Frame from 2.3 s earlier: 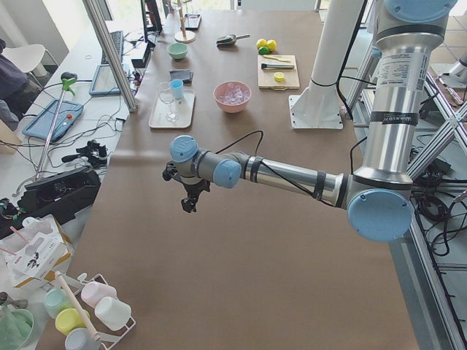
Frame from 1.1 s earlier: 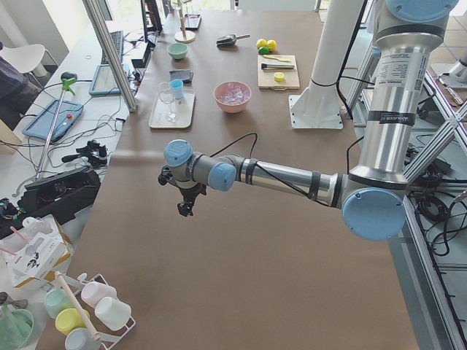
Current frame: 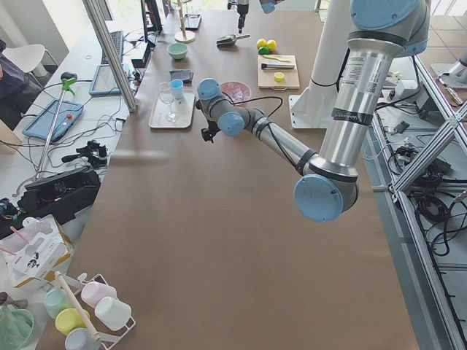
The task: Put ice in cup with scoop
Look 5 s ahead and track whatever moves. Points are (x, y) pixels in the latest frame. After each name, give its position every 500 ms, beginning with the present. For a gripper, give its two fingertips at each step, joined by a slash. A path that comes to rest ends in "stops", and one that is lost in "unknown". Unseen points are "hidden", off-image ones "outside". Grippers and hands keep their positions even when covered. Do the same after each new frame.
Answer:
metal scoop: (230, 40) (230, 40) (230, 40) (230, 40) (229, 38) (227, 36) (226, 34) (220, 33) (213, 31) (223, 39) (234, 47)
robot's left gripper: (211, 143)/(229, 133) (222, 132)/(239, 127) (224, 129)/(241, 127) (230, 121)/(247, 121) (229, 116)/(246, 116) (222, 119)/(238, 118) (218, 117)/(234, 116) (222, 114)/(238, 114) (225, 113)/(241, 113) stops
robot's right gripper: (241, 37)/(243, 31) (244, 42)/(245, 36) (246, 44)/(246, 39) (247, 43)/(247, 39) (247, 44)/(247, 40) (247, 43)/(247, 42) (243, 35)/(243, 34) (236, 23)/(235, 21) (233, 29)/(232, 27) (238, 33)/(235, 31) (249, 32)/(245, 32)

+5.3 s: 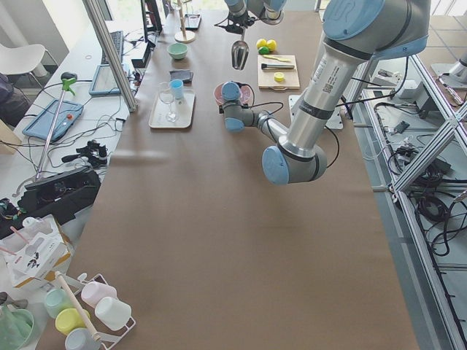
metal scoop: (240, 52) (238, 55) (237, 63) (236, 71) (235, 75) (235, 77) (235, 78) (235, 80) (236, 81) stops
robot's right gripper: (248, 29)/(244, 29) (245, 31)/(241, 31) (243, 42)/(239, 41) (240, 50)/(236, 50) (240, 55)/(237, 55) (240, 58)/(237, 58) (241, 62)/(238, 61) (243, 65)/(240, 64) (244, 69)/(240, 68) stops

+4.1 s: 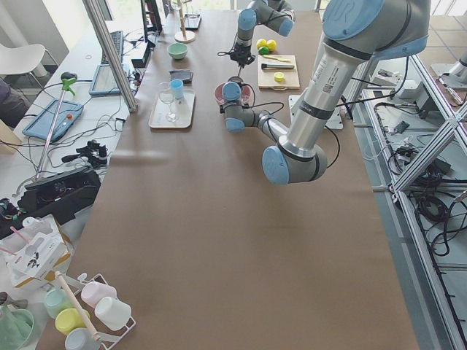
metal scoop: (236, 82) (234, 82) (232, 82) (229, 82) (227, 82) (226, 79) (221, 75) (210, 70) (198, 65) (189, 65) (186, 68)
clear ice cube: hidden hidden hidden hidden (215, 100) (207, 112) (202, 120) stops
robot's right gripper: (244, 70)/(241, 69) (243, 70)/(240, 69) (242, 72)/(238, 71) (241, 74)/(238, 73) (240, 76)/(236, 74) (241, 74)/(238, 73) (241, 70)/(238, 68) (233, 63)/(231, 61) (219, 59)/(218, 57) (208, 63)/(206, 61) (210, 65)/(208, 64)

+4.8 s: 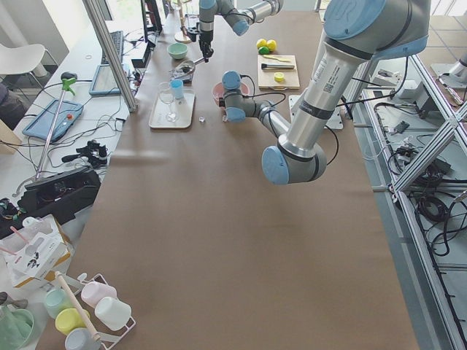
metal scoop: (185, 69) (186, 68) (186, 68) (186, 67) (184, 65) (182, 63) (182, 62) (184, 61) (186, 60) (198, 43) (207, 33)
robot's left gripper: (225, 107)/(242, 107) (221, 105)/(238, 104) (218, 111)/(235, 109) (211, 126)/(229, 120) (208, 140)/(223, 128) (189, 152)/(201, 135) (175, 195)/(184, 172) (194, 257)/(200, 231) (197, 263)/(202, 237) (195, 261)/(201, 235) (194, 259)/(201, 234)
robot's right gripper: (208, 65)/(206, 63) (212, 64)/(210, 62) (210, 59)/(208, 58) (207, 58)/(205, 56) (207, 54)/(205, 52) (202, 48)/(200, 47) (201, 48)/(199, 47) (203, 47)/(201, 45) (206, 46)/(204, 44) (216, 33)/(215, 31) (231, 25)/(230, 23)

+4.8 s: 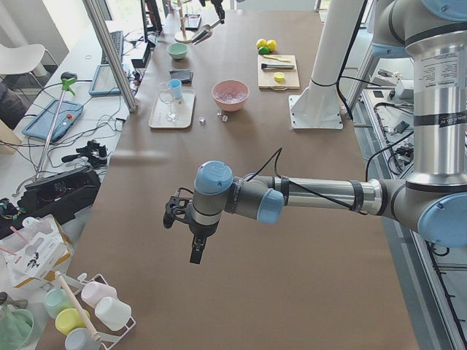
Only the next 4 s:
metal scoop: (204, 33) (210, 32) (215, 32) (220, 32) (220, 35) (220, 39) stops
robot's left gripper: (195, 260)/(201, 234) (194, 258)/(201, 232) (192, 255)/(199, 230) (191, 253)/(198, 228) (191, 251)/(198, 226) (190, 249)/(198, 224) (190, 247)/(198, 223) stops
robot's right gripper: (224, 27)/(223, 26) (239, 25)/(239, 24) (241, 28)/(241, 27) (238, 35)/(238, 33) (237, 39)/(237, 38) (237, 40)/(237, 37) (237, 29)/(237, 23) (240, 12)/(239, 6) (243, 8)/(241, 2)

